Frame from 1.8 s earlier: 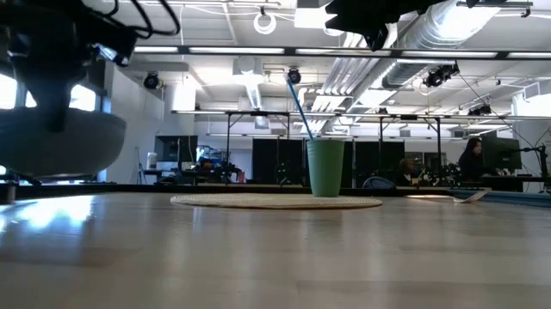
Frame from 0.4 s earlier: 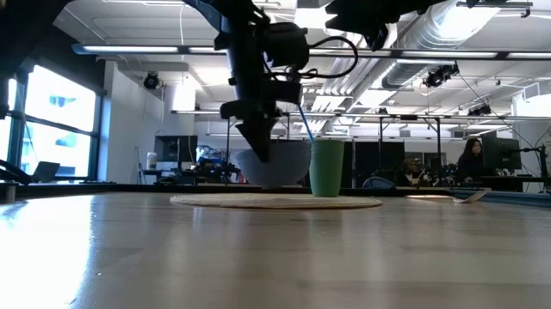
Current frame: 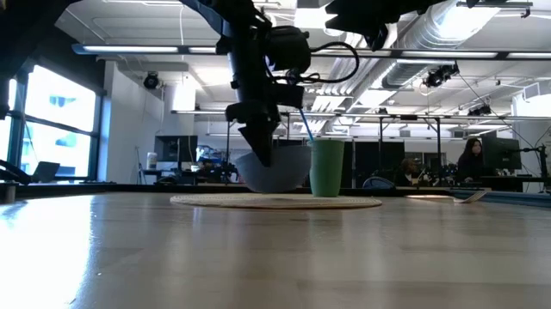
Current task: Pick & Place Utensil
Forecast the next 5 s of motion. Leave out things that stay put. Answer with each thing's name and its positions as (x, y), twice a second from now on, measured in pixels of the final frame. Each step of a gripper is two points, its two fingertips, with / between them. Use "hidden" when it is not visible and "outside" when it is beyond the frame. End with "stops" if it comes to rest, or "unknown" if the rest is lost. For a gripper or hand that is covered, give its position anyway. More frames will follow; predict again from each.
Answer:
robot's left gripper: (267, 166)/(266, 166) (269, 165)/(269, 165) (267, 178)/(267, 178) (264, 175)/(262, 178) (265, 156)/(264, 158) (258, 88)/(257, 82) (203, 27)/(184, 16) (172, 112)/(160, 111) (180, 96)/(174, 93) (178, 98)/(171, 95) (177, 96)/(169, 92)
robot's right gripper: (325, 11)/(325, 23) (325, 11)/(325, 23) (325, 11)/(325, 23) (325, 11)/(325, 23) (325, 11)/(325, 23) (325, 11)/(325, 23) (325, 11)/(325, 23) outside/(321, 9) (365, 101)/(375, 105) (425, 164)/(438, 165) (442, 196)/(456, 198)

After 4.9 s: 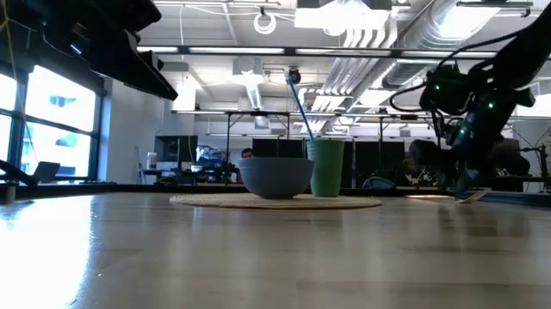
copper fork: (449, 197) (445, 198) (449, 199) (473, 203) (483, 206) (465, 206) (433, 181) (396, 150) (360, 119) (306, 117) (272, 112)
robot's left gripper: (177, 96)/(169, 91) (177, 96)/(169, 92) (177, 96)/(169, 92) (176, 97)/(168, 93) (177, 97)/(169, 92) (173, 101)/(165, 97) (174, 100)/(166, 96) (174, 96)/(166, 91) (172, 85)/(164, 80) (181, 83)/(178, 77) (208, 96)/(212, 84)
robot's right gripper: (440, 192)/(454, 193) (449, 201)/(455, 202) (458, 208)/(459, 208) (485, 209)/(486, 209) (491, 212)/(492, 212) (452, 210)/(457, 209) (432, 208)/(436, 208) (427, 203)/(429, 203) (360, 118)/(361, 118) (285, 114)/(286, 115) (269, 106)/(271, 106)

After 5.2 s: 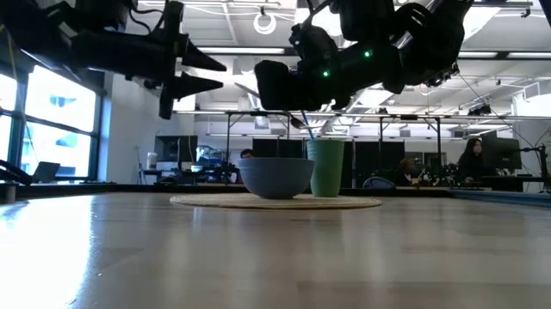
copper fork: (273, 104) (267, 88) (269, 84) (269, 85) (268, 88) (268, 88) (261, 122) (259, 148) (259, 159) (260, 165) (260, 166)
robot's left gripper: (225, 83)/(228, 69) (251, 75)/(255, 59) (256, 81)/(261, 67) (258, 84)/(263, 70) (265, 81)/(269, 70) (265, 80)/(266, 77) (249, 108)/(250, 107) (257, 141)/(258, 140) (250, 149)/(252, 147) (247, 152)/(251, 150) (245, 155)/(249, 152)
robot's right gripper: (269, 103)/(271, 103) (265, 87)/(267, 87) (263, 78)/(265, 78) (264, 78)/(265, 79) (265, 84)/(267, 84) (264, 83)/(270, 85) (270, 31)/(282, 37) (268, 36)/(280, 42) stops

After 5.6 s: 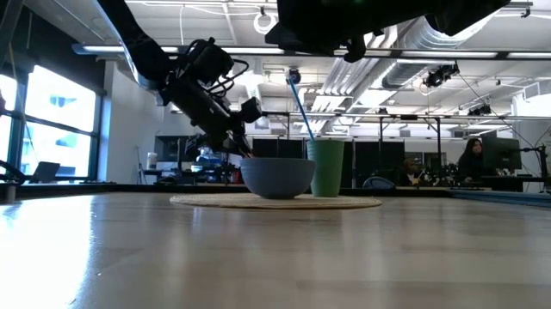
robot's left gripper: (246, 154)/(250, 152) (245, 158)/(254, 152) (242, 164)/(254, 157) (247, 165)/(259, 157) (236, 161)/(248, 155) (223, 143)/(235, 137) (54, 119)/(40, 100) outside outside outside outside

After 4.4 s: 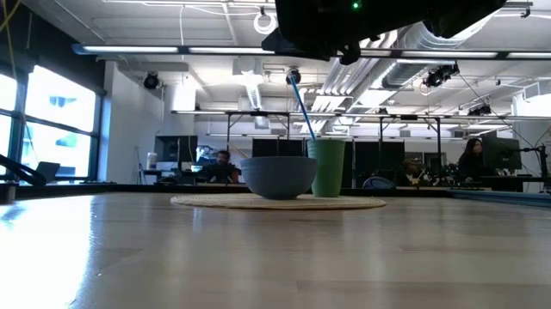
copper spoon: hidden (9, 216) (148, 180) (222, 182) (270, 144) (275, 162) (275, 175) (271, 180) (264, 200) (263, 203) (271, 203)
robot's left gripper: outside outside (152, 185)/(150, 185) (222, 188)/(220, 189) (290, 139)/(291, 138) (298, 159)/(299, 158) (284, 170)/(286, 169) (280, 173)/(282, 172) (275, 179)/(289, 170) (218, 148)/(230, 144) (153, 130)/(159, 133)
robot's right gripper: (265, 45)/(276, 49) (265, 46)/(276, 50) (270, 20)/(281, 24) outside outside (389, 12)/(380, 29) (358, 85)/(357, 91) (330, 130)/(333, 131) (331, 132)/(332, 135) (281, 122)/(298, 128) (245, 174)/(269, 177)

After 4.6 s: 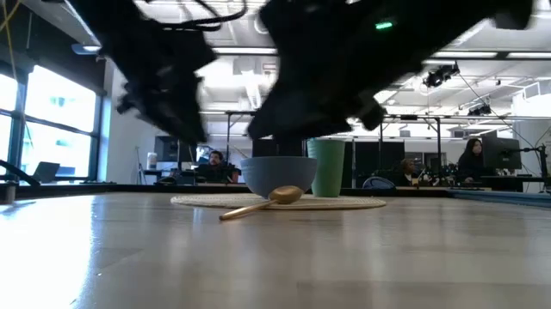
copper spoon: (263, 203) (272, 203) (281, 203) (297, 203) (316, 204) (316, 204) (316, 204) (315, 204) (314, 199) (310, 174) (306, 149)
robot's left gripper: (196, 143)/(207, 141) (150, 131)/(155, 134) (142, 135)/(145, 139) (139, 137)/(143, 140) (123, 136)/(126, 141) stops
robot's right gripper: (254, 132)/(276, 138) (242, 187)/(263, 190) (263, 205)/(279, 206) (307, 227)/(324, 225) (355, 188)/(369, 185) (292, 197)/(312, 196) (290, 182)/(304, 180) (300, 208)/(314, 207) (308, 209)/(311, 209) (298, 193)/(301, 193) (300, 189)/(301, 189)

